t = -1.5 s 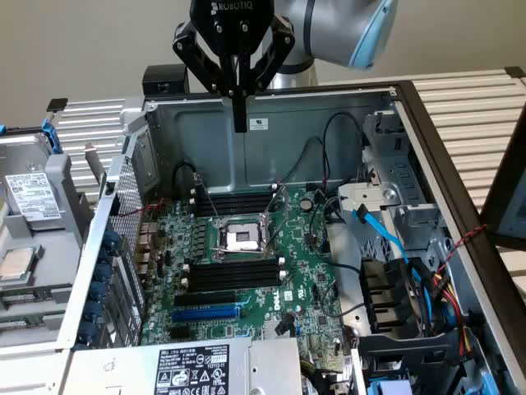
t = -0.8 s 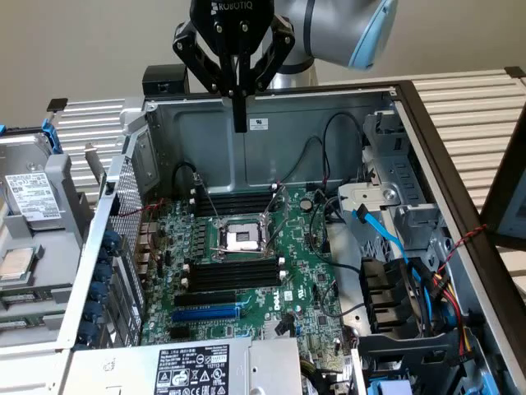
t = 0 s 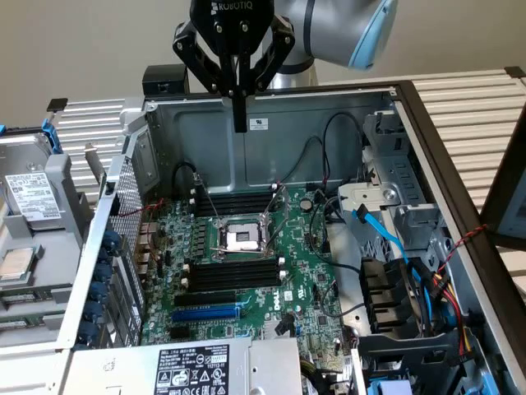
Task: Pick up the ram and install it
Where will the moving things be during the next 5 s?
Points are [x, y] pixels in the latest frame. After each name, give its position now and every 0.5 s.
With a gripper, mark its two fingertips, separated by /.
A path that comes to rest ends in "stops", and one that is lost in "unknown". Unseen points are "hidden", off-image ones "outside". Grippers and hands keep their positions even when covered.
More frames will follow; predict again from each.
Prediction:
black Robotiq gripper: [238, 132]/[244, 132] [222, 133]/[228, 133] [206, 135]/[213, 135] [187, 138]/[194, 137] [168, 141]/[175, 140] [149, 144]/[155, 143] [129, 147]/[135, 146] [109, 152]/[116, 151] [91, 159]/[97, 158] [72, 165]/[78, 165] [53, 172]/[60, 171]

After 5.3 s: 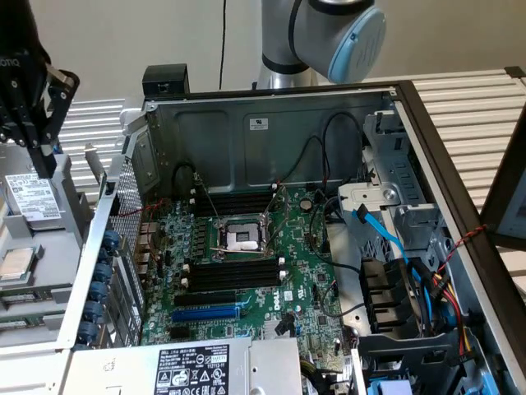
black Robotiq gripper: [43, 178]/[49, 177] [26, 188]/[33, 187] [10, 197]/[17, 197] [1, 206]/[7, 205] [1, 214]/[7, 212] [1, 221]/[7, 219] [1, 228]/[7, 227] [2, 231]/[9, 230] stops

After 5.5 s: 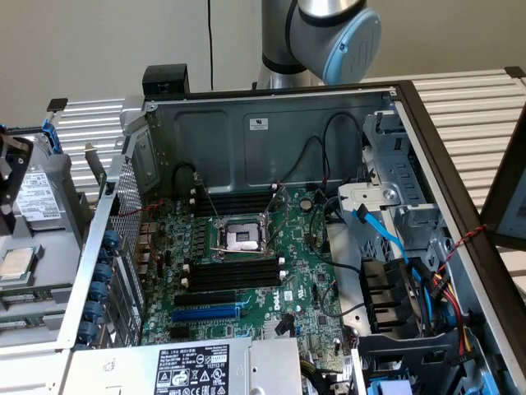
black Robotiq gripper: [4, 235]/[11, 234] [5, 237]/[12, 235] [5, 240]/[14, 237] [6, 244]/[17, 240] [7, 249]/[20, 242] [8, 254]/[23, 244] [9, 259]/[27, 246] [10, 263]/[30, 248] [12, 267]/[31, 252] [15, 271]/[32, 255] [18, 275]/[33, 258]

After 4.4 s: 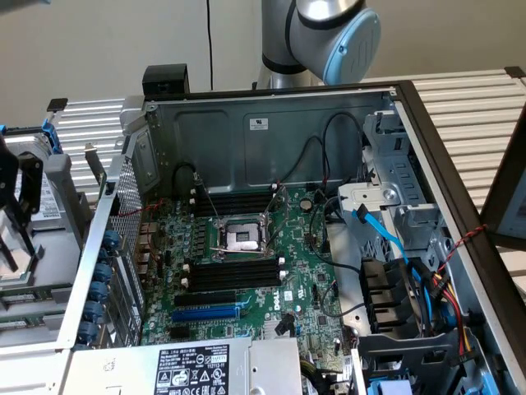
black Robotiq gripper: [15, 271]/[32, 254] [17, 274]/[33, 257] [19, 277]/[33, 260] [22, 280]/[34, 263] [24, 283]/[35, 266] [27, 285]/[35, 269] [29, 286]/[35, 270] [29, 288]/[34, 272] [28, 291]/[33, 275] [26, 298]/[34, 283] [25, 305]/[35, 291]

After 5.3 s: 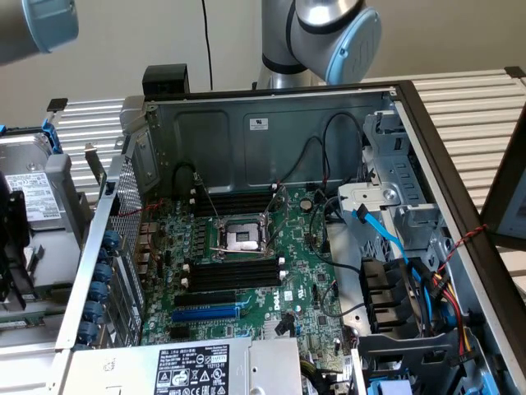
black Robotiq gripper: [24, 309]/[35, 295] [26, 313]/[36, 298] [29, 317]/[37, 301] [33, 321]/[38, 304] [35, 324]/[39, 307] [36, 325]/[39, 312] [37, 325]/[38, 318] [36, 322]/[38, 318] stops

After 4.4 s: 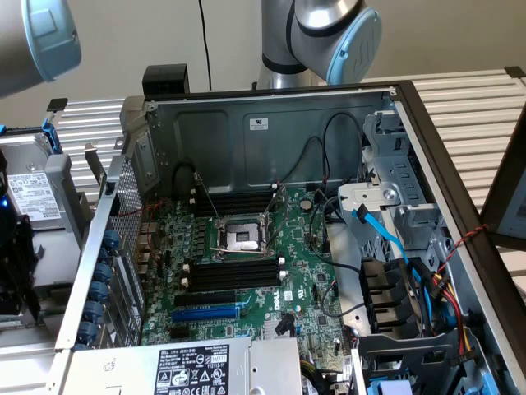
green RAM stick: [25, 323] [25, 322] [25, 321] [24, 319] [21, 309] [18, 298] [14, 286] [9, 269] [5, 253] [3, 236] [1, 218]
black Robotiq gripper: [36, 320]/[38, 317] [36, 320]/[38, 316] [36, 319]/[38, 316] [35, 316]/[37, 313] [29, 306]/[31, 302] [24, 295]/[26, 292] [17, 283]/[19, 280] [9, 268]/[11, 265] [1, 253]/[2, 250] outside outside

